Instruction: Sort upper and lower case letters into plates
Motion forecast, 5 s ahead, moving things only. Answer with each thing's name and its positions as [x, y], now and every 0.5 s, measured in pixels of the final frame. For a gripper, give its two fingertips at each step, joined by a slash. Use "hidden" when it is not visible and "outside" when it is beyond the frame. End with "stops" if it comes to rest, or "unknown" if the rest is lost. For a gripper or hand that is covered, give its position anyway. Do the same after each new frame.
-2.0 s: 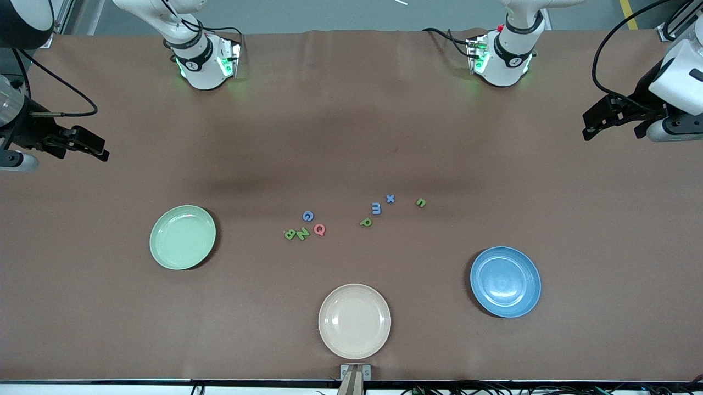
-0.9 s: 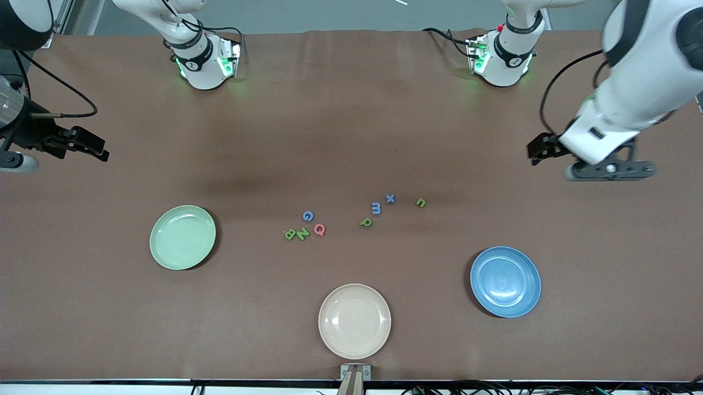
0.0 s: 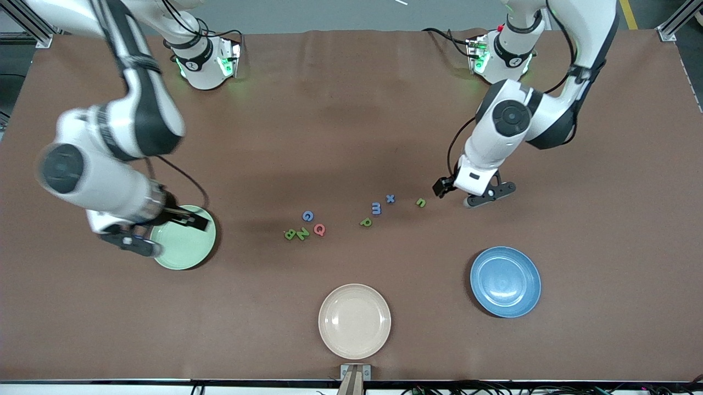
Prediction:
green letter B: [290, 234] [290, 234] [290, 234] [290, 234] [291, 233] [292, 233] hidden hidden hidden [190, 237] hidden
small green letter u: [421, 202] [421, 202] hidden hidden hidden hidden hidden hidden [509, 262] stops
robot's left gripper: [443, 195]/[472, 185] [433, 209]/[452, 193] [413, 209]/[428, 193] [416, 208]/[428, 195] [425, 210]/[430, 204] [467, 246]/[473, 240] [512, 261]/[520, 256] [500, 267]/[522, 250] [449, 248]/[472, 230] [395, 205]/[421, 195] [380, 193]/[405, 188]
robot's right gripper: [176, 215]/[207, 226] [253, 230]/[278, 244] [273, 234]/[291, 245] [278, 230]/[296, 241] [280, 229]/[297, 239] [284, 229]/[299, 237] [285, 228]/[296, 235] [271, 233]/[278, 236] [187, 242]/[195, 244] [183, 233]/[199, 237] [216, 233]/[242, 243]

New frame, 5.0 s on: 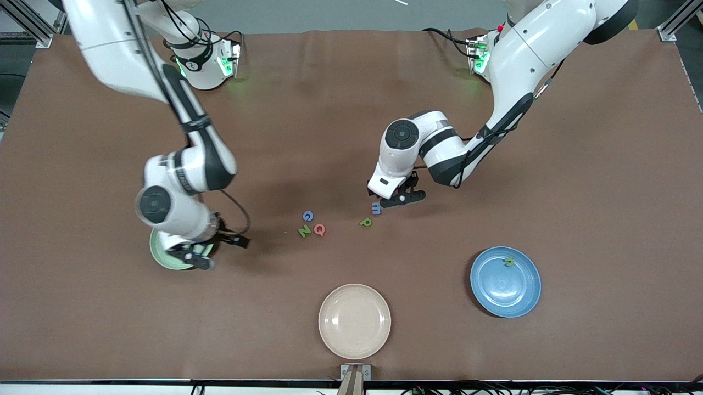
green letter N: [304, 232] [304, 232] [304, 232] [294, 233] [252, 236] [195, 227] [186, 223] stops
robot's left gripper: [380, 193]/[405, 188] [384, 194]/[402, 190] [388, 198]/[402, 195] [391, 202]/[399, 200] [423, 238]/[430, 235] [497, 272]/[505, 270] [504, 269]/[512, 268] [491, 270]/[514, 265] [443, 256]/[471, 246] [386, 222]/[412, 214] [372, 210]/[392, 203]
robot's right gripper: [218, 233]/[244, 243] [279, 222]/[299, 240] [298, 218]/[314, 234] [301, 226]/[308, 233] [243, 236]/[253, 241] [190, 226]/[200, 229] [182, 220]/[192, 223] [183, 221]/[209, 230] [255, 210]/[278, 225] [289, 210]/[310, 226] [299, 209]/[317, 222]

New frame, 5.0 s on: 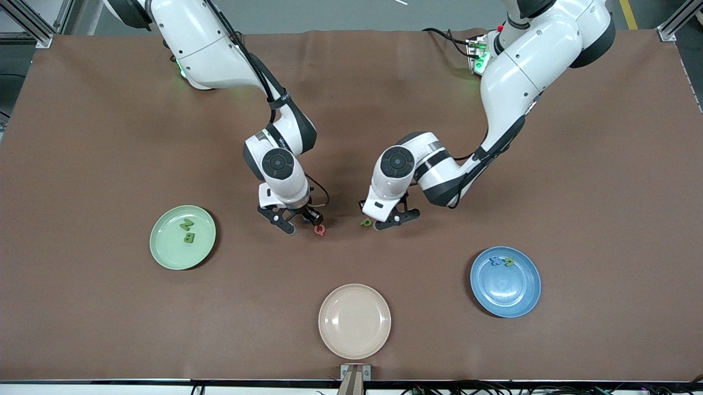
blue letter G: hidden [309, 216] [267, 225] [228, 230] [207, 229] hidden [205, 230] stops
robot's left gripper: [372, 209]/[391, 203] [372, 208]/[386, 204] [383, 217]/[390, 214] [443, 256]/[451, 253] [513, 273]/[522, 272] [521, 275]/[530, 275] [518, 279]/[547, 281] [478, 271]/[509, 267] [409, 248]/[437, 237] [378, 229]/[400, 213] [367, 231]/[381, 214]
robot's right gripper: [300, 209]/[317, 222] [304, 212]/[312, 218] [274, 217]/[283, 223] [202, 229]/[211, 233] [199, 226]/[211, 230] [198, 224]/[224, 236] [279, 217]/[301, 235] [307, 218]/[327, 237] [311, 219]/[329, 237] [315, 226]/[324, 235] [284, 234]/[294, 242]

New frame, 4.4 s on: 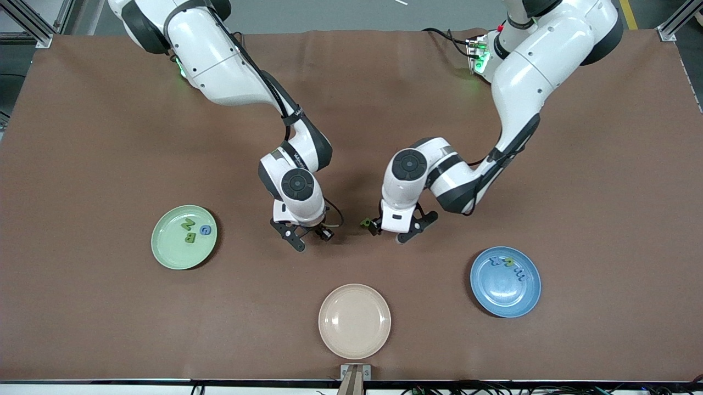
green letter p: [366, 223] hidden hidden hidden hidden hidden hidden hidden hidden [493, 279] [493, 279]
robot's left gripper: [380, 231]/[403, 215] [367, 230]/[382, 212] [366, 231]/[377, 216] [362, 226]/[372, 213] [365, 225]/[370, 218] [397, 251]/[403, 243] [455, 274]/[462, 267] [487, 279]/[494, 272] [497, 286]/[513, 269] [489, 282]/[514, 261] [539, 250]/[571, 233]
robot's right gripper: [314, 225]/[326, 236] [297, 231]/[307, 238] [214, 238]/[225, 244] [166, 235]/[178, 238] [172, 234]/[183, 237] [160, 236]/[186, 243] [130, 219]/[161, 226] [75, 185]/[114, 192] [75, 189]/[115, 195] [83, 194]/[120, 200] [70, 171]/[108, 176]

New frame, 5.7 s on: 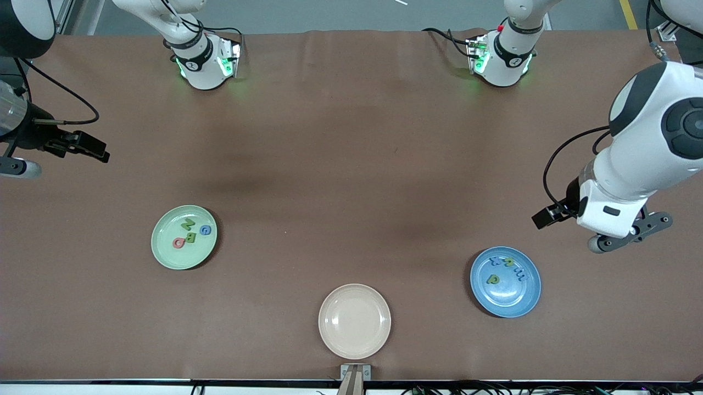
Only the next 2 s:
robot's left gripper: [546, 226]/[585, 209] [546, 207]/[589, 192] [571, 188]/[618, 173] [595, 151]/[643, 144] [579, 130]/[627, 127]

